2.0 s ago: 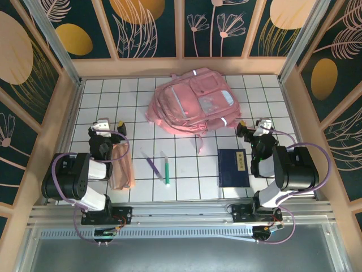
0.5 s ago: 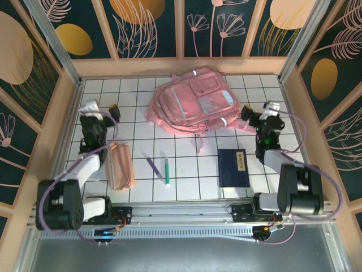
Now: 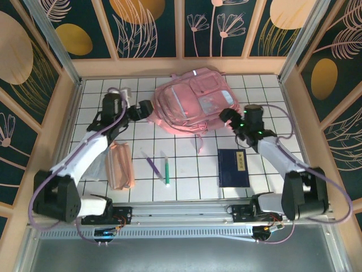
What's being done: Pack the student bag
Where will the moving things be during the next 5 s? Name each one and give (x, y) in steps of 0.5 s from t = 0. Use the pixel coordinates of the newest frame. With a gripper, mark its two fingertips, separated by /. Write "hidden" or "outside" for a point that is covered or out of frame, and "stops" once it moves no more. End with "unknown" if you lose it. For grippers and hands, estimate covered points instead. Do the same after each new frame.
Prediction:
pink backpack: (194, 102) (194, 102) (195, 101) (195, 102) (195, 102) (196, 103) (198, 105) (200, 106) (201, 107) (201, 108) (203, 109)
robot's left gripper: (132, 109)/(149, 104) (148, 112)/(163, 107) (160, 115)/(176, 114) (148, 107)/(166, 105) (150, 114)/(157, 111) (157, 121)/(157, 121) (162, 117)/(162, 117) (162, 117)/(162, 116) (161, 118)/(162, 118) (160, 120)/(160, 119) (169, 121)/(169, 121)
robot's right gripper: (223, 115)/(236, 127) (216, 117)/(224, 130) (216, 125)/(222, 133) (210, 125)/(215, 127) (208, 127)/(213, 128) (203, 138)/(209, 137) (214, 138)/(220, 137) (217, 133)/(223, 132) (222, 130)/(222, 130) (210, 136)/(210, 136) (192, 139)/(193, 138)

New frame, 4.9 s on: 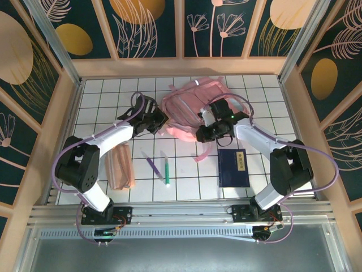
pink backpack: (202, 109) (206, 111) (207, 111) (208, 110) (208, 110) (204, 111) (197, 113) (196, 114) (199, 115) (200, 115) (205, 111)
robot's left gripper: (166, 121)/(167, 120) (172, 124)/(172, 123) (175, 137)/(180, 129) (156, 120)/(172, 118) (161, 117)/(175, 114) (165, 118)/(165, 118) (168, 126)/(168, 126) (170, 135)/(170, 135) (172, 133)/(172, 133) (158, 130)/(167, 120) (163, 121)/(178, 117)
robot's right gripper: (197, 139)/(197, 139) (190, 137)/(190, 137) (199, 138)/(199, 138) (204, 135)/(204, 135) (205, 134)/(205, 134) (208, 131)/(208, 131) (209, 126)/(209, 126) (208, 141)/(208, 141) (190, 150)/(190, 150) (192, 146)/(192, 145) (210, 137)/(210, 137)

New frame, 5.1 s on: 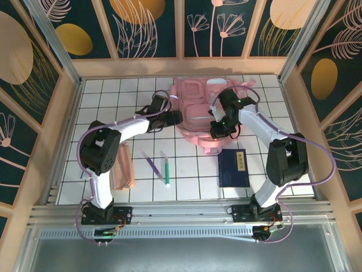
pink backpack: (206, 110) (206, 110) (176, 108) (167, 108) (168, 110) (173, 110) (175, 108) (178, 106) (177, 106) (172, 109) (172, 115)
robot's left gripper: (166, 121)/(179, 118) (173, 121)/(173, 121) (153, 125)/(153, 125) (151, 132)/(151, 132) (150, 127)/(150, 127) (157, 131)/(158, 131) (160, 136)/(164, 130) (139, 129)/(155, 119) (153, 123)/(160, 121) (152, 128)/(153, 128) (153, 128)/(153, 128)
robot's right gripper: (213, 137)/(213, 137) (214, 137)/(215, 137) (204, 126)/(204, 125) (196, 125)/(196, 125) (195, 136)/(196, 136) (182, 142)/(182, 142) (188, 141)/(188, 141) (201, 133)/(201, 133) (202, 131)/(202, 131) (200, 133)/(200, 133) (197, 144)/(197, 144)

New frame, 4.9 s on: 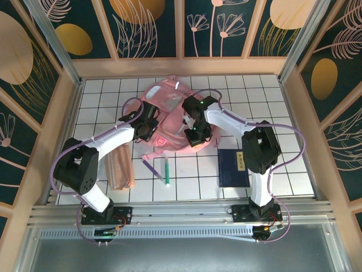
pink backpack: (172, 115) (171, 116) (167, 113) (161, 114) (161, 113) (161, 112) (161, 112) (162, 112) (164, 112) (168, 113) (168, 112)
robot's left gripper: (152, 129)/(152, 128) (153, 127)/(154, 127) (153, 126)/(153, 126) (149, 127)/(149, 127) (144, 132)/(149, 120) (130, 143)/(142, 128) (133, 145)/(144, 131) (138, 150)/(144, 139) (144, 142)/(144, 142) (146, 137)/(146, 137) (149, 130)/(149, 130)
robot's right gripper: (194, 146)/(194, 146) (188, 147)/(188, 147) (199, 139)/(199, 139) (186, 140)/(186, 140) (191, 136)/(192, 136) (191, 135)/(191, 135) (191, 135)/(191, 135) (191, 134)/(191, 134) (193, 137)/(193, 137) (192, 146)/(192, 146) (200, 136)/(201, 136)

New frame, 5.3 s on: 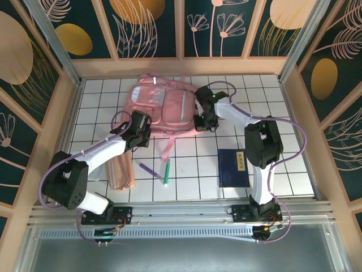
pink backpack: (162, 107) (166, 111) (168, 113) (169, 113) (170, 110) (170, 110) (169, 108) (172, 104) (177, 103) stops
robot's left gripper: (147, 132)/(147, 132) (147, 135)/(147, 135) (145, 134)/(145, 134) (141, 130)/(149, 118) (171, 126)/(175, 133) (167, 128)/(167, 135) (166, 129)/(166, 132) (172, 111)/(172, 111) (175, 112)/(175, 112) (176, 108)/(176, 108) (176, 111)/(176, 111)
robot's right gripper: (200, 131)/(201, 131) (193, 142)/(193, 142) (186, 149)/(186, 149) (194, 143)/(194, 143) (197, 136)/(197, 136) (199, 135)/(199, 135) (200, 134)/(200, 134) (207, 132)/(208, 132) (195, 131)/(195, 131) (183, 129)/(183, 129) (193, 130)/(199, 129)

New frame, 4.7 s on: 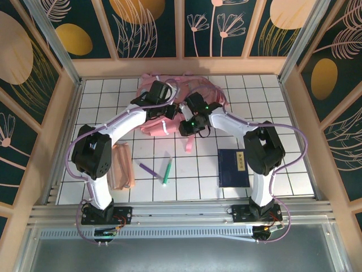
pink backpack: (180, 104) (178, 106) (181, 109) (183, 109) (182, 107) (180, 107) (178, 108) (175, 105) (173, 104) stops
robot's left gripper: (176, 109)/(176, 109) (176, 111)/(176, 111) (176, 118)/(176, 118) (176, 119)/(176, 119) (163, 106)/(163, 106) (155, 101)/(163, 114) (174, 105)/(185, 120) (161, 96)/(174, 107) (158, 105)/(171, 117) (173, 113)/(186, 124) (209, 161)/(221, 164)
robot's right gripper: (182, 133)/(184, 132) (207, 121)/(215, 120) (230, 98)/(238, 106) (217, 106)/(218, 108) (215, 103)/(215, 103) (199, 101)/(199, 101) (193, 99)/(193, 99) (194, 110)/(194, 112) (219, 107)/(226, 112) (241, 149)/(250, 157) (236, 154)/(244, 163)

